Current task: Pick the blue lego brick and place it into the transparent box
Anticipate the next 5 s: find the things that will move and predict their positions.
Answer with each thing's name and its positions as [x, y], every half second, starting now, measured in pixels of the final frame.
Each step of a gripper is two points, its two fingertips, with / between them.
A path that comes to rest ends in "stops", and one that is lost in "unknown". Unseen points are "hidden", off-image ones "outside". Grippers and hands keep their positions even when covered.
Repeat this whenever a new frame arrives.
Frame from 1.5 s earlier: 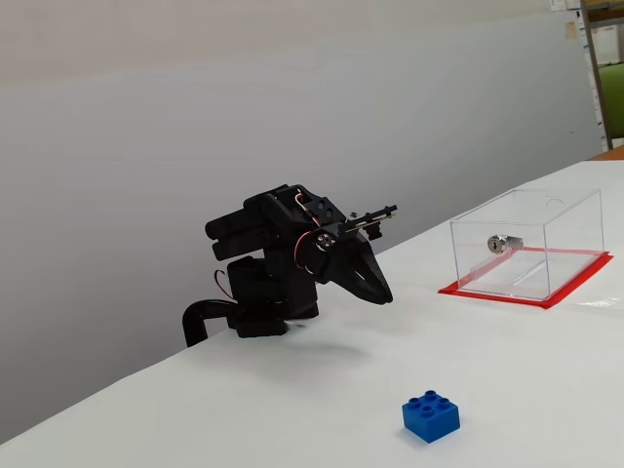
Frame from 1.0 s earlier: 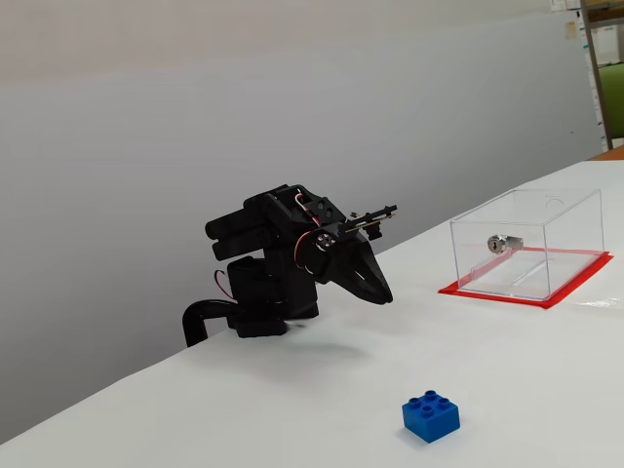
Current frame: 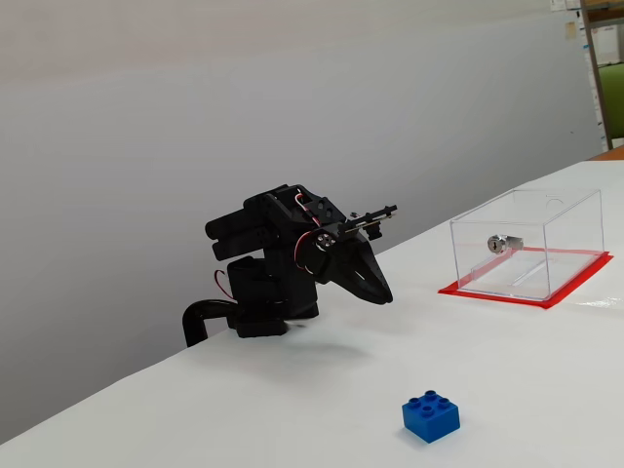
gripper: [384, 320]/[384, 320] [384, 320]/[384, 320] [384, 320]/[384, 320] [384, 320]/[384, 320] [384, 320]/[384, 320] [384, 320]/[384, 320] [384, 320]/[384, 320] [368, 328]/[368, 328] [336, 340]/[335, 341] [335, 341]/[334, 341] [334, 332]/[334, 332]

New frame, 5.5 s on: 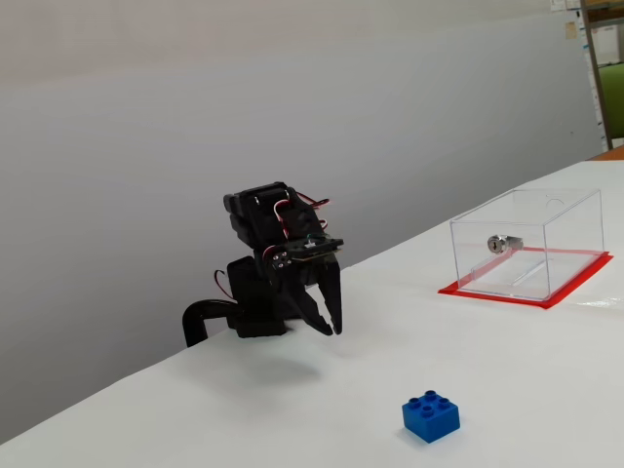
blue lego brick: [431, 416] [431, 416] [431, 416] [431, 416] [431, 416] [431, 416] [431, 416] [431, 416] [432, 416] [434, 416] [438, 406]
gripper: [334, 329]/[333, 329] [355, 338]/[355, 338] [374, 346]/[374, 346] [408, 354]/[385, 363] [425, 364]/[387, 380] [440, 384]/[402, 401] [451, 407]/[413, 425] [450, 409]/[412, 426] [450, 413]/[417, 429] [450, 415]/[426, 426] [450, 415]/[430, 424]

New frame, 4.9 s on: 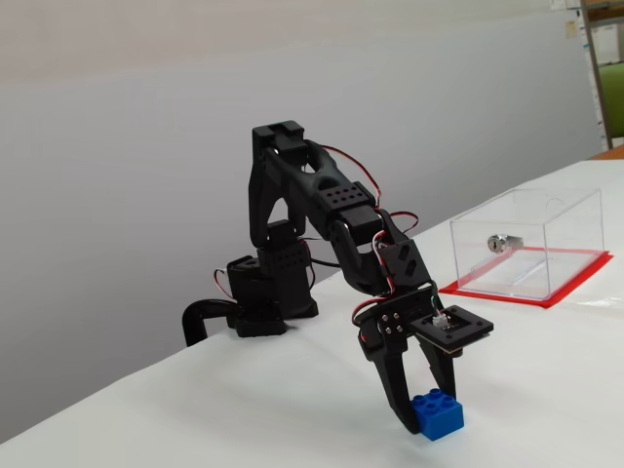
blue lego brick: [437, 414] [441, 371] [433, 267] [444, 186] [481, 156] [496, 168] [513, 193] [528, 261] stops
gripper: [450, 415]/[430, 424] [454, 376]/[433, 386] [446, 270]/[427, 277] [453, 189]/[439, 195] [487, 158]/[485, 162] [489, 179]/[494, 181] [512, 183]/[519, 186] [516, 181]/[529, 185] [516, 181]/[529, 185] [514, 179]/[515, 180] [511, 148]/[511, 148]

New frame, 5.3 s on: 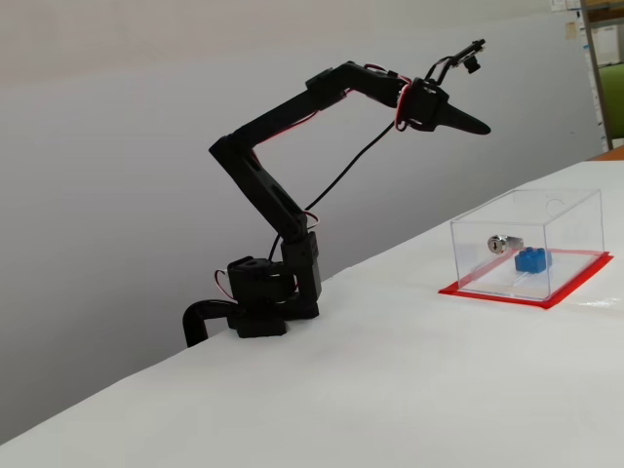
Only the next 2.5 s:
gripper: [487, 133]/[487, 133] [429, 152]/[429, 153] [398, 212]/[397, 212] [400, 283]/[399, 284] [390, 300]/[389, 300] [377, 325]/[376, 325]

